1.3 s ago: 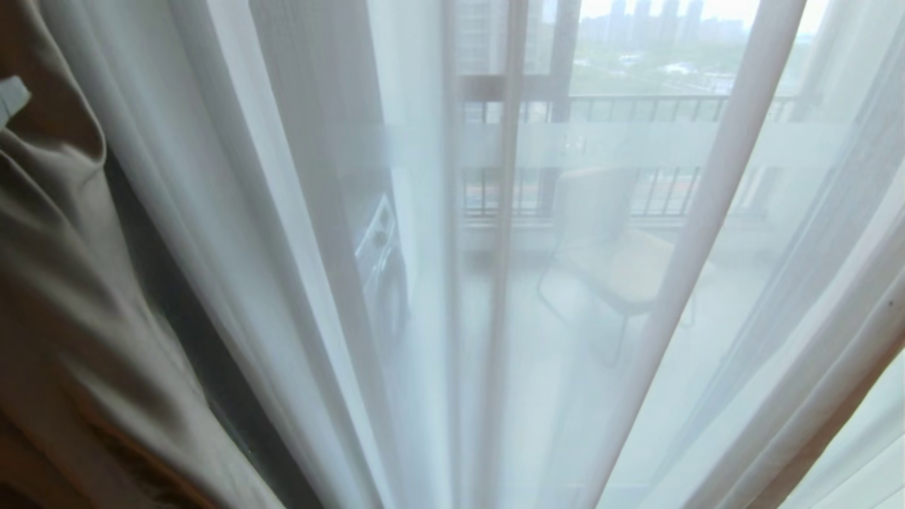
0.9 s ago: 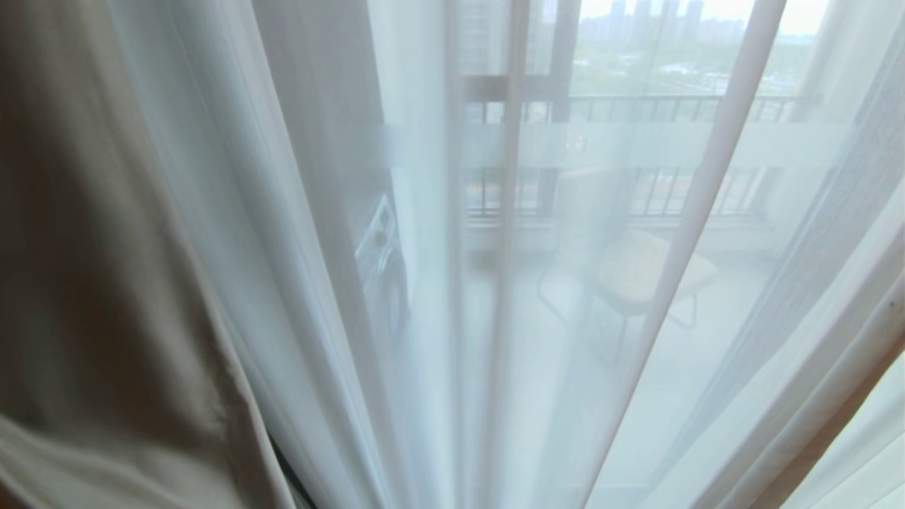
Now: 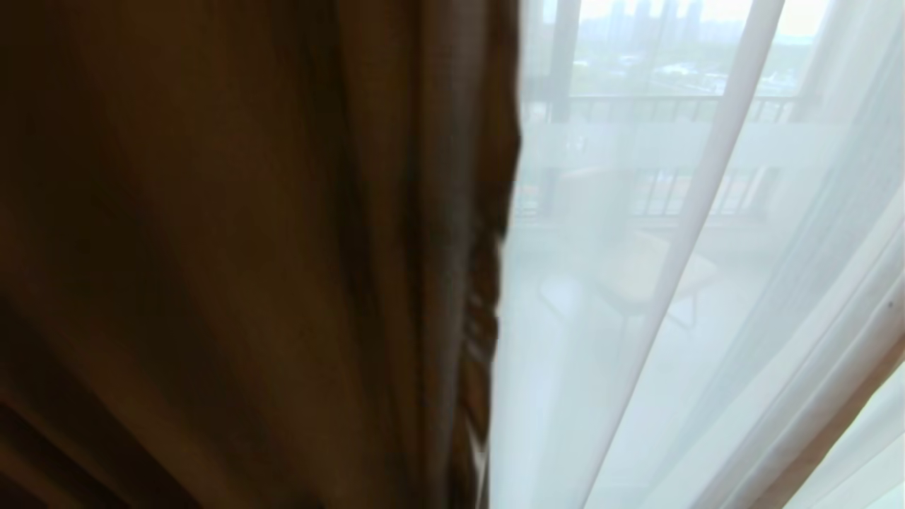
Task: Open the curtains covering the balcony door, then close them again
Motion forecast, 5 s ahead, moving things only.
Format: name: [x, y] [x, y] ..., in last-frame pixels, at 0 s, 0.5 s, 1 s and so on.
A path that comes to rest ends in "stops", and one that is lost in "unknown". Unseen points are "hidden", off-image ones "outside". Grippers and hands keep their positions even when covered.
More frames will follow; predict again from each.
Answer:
brown curtain: [252, 252] [367, 244] [416, 244] [442, 250] [451, 254] stops

